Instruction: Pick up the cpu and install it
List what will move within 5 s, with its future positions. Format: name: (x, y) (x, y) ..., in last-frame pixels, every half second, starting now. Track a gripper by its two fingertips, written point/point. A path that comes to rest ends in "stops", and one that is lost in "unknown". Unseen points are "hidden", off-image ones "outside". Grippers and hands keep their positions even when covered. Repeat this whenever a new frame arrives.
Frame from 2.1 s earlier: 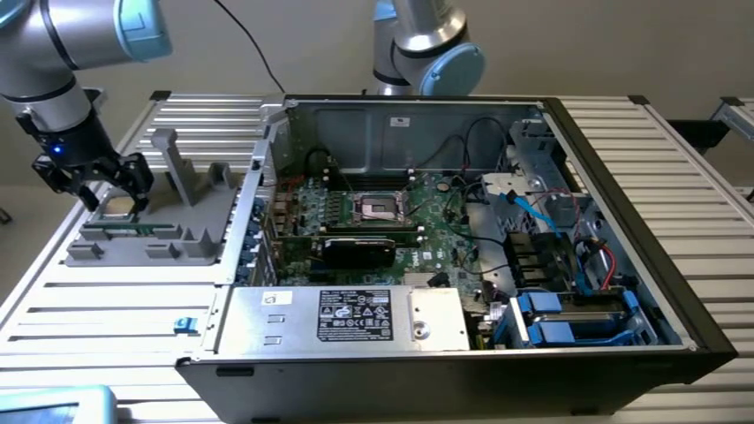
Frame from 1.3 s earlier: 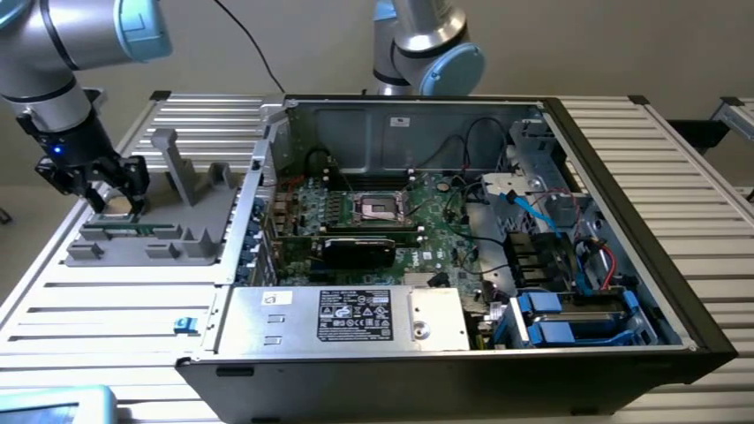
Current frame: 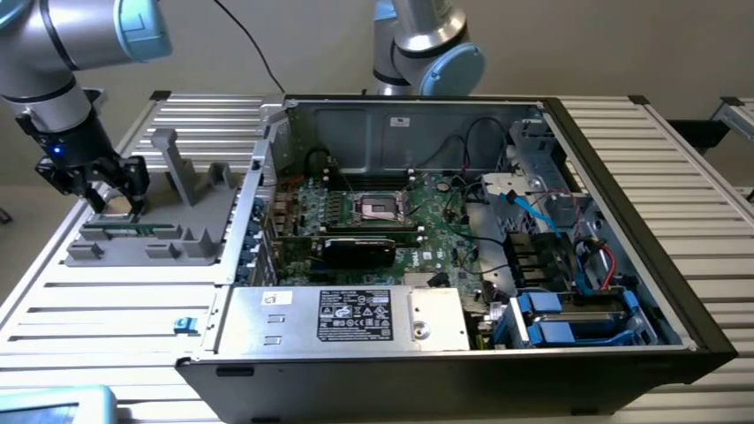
square silver CPU: (119, 207) (119, 207) (118, 207) (117, 205) (115, 203) (113, 201) (106, 191) (98, 180) (91, 170) (84, 157) (78, 145)
gripper: (138, 209)/(103, 209) (138, 209)/(103, 209) (138, 209)/(103, 209) (136, 209)/(107, 209) (136, 209)/(107, 209) (132, 204)/(103, 204) (127, 194)/(97, 194) (120, 184)/(89, 184) (114, 173)/(82, 173) (107, 161)/(74, 161) (102, 148)/(68, 148)

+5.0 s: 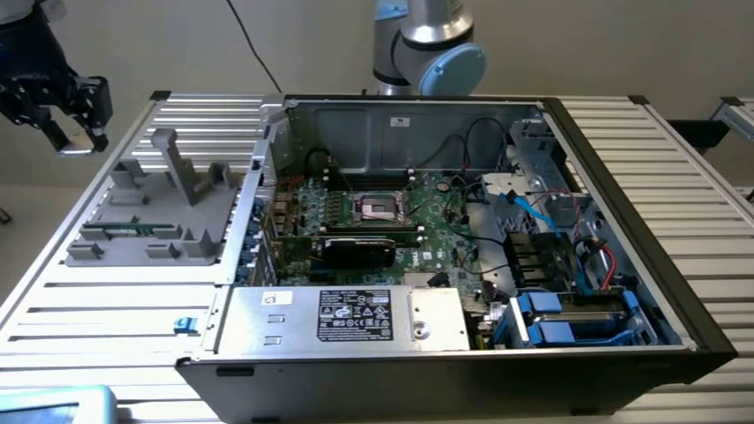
square silver CPU: (78, 145) (81, 135) (86, 126) (95, 120) (108, 114) (120, 108) (132, 102) (143, 99) (155, 97) (167, 94) (178, 92)
gripper: (102, 148)/(68, 148) (102, 137)/(67, 136) (110, 130)/(74, 129) (121, 124)/(85, 124) (132, 118)/(96, 118) (144, 112)/(107, 112) (155, 107)/(118, 107) (168, 103)/(131, 102) (183, 98)/(145, 98) (199, 95)/(160, 95) (207, 95)/(169, 94)

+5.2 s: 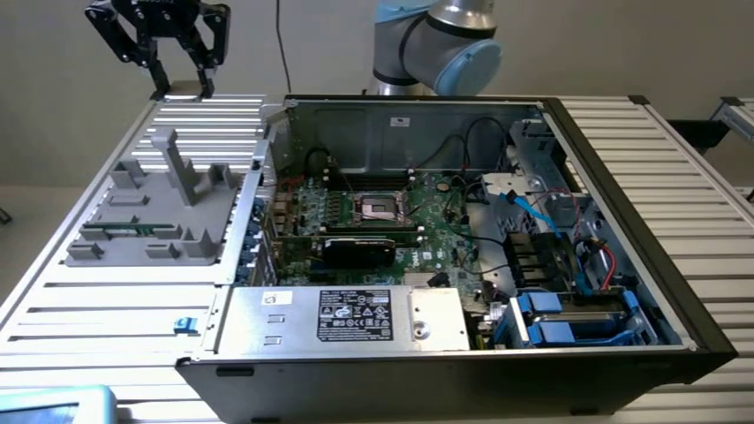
square silver CPU: (183, 91) (197, 90) (211, 90) (225, 90) (240, 89) (259, 89) (277, 88) (290, 88) (303, 88) (317, 89) (331, 90)
gripper: (207, 95)/(169, 94) (210, 95)/(172, 94) (228, 95)/(190, 94) (246, 95)/(208, 94) (262, 94)/(223, 93) (279, 94)/(241, 93) (297, 94)/(259, 93) (310, 94)/(273, 92) (322, 94)/(284, 92) (336, 95)/(298, 93) (350, 95)/(312, 94)

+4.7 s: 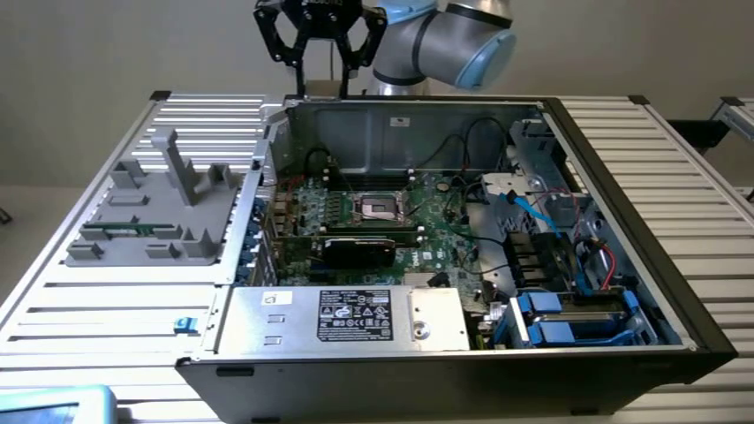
square silver CPU: (323, 90) (336, 90) (349, 92) (363, 94) (373, 95) (375, 101) (376, 102) (377, 102) (380, 98) stops
gripper: (341, 95)/(304, 93) (355, 96)/(317, 94) (368, 97)/(331, 95) (382, 98)/(345, 96) (392, 101)/(356, 99) (394, 107)/(358, 105) (395, 110)/(359, 108) (395, 106)/(359, 105) (396, 102)/(362, 100) (401, 100)/(366, 98) (402, 100)/(367, 98)

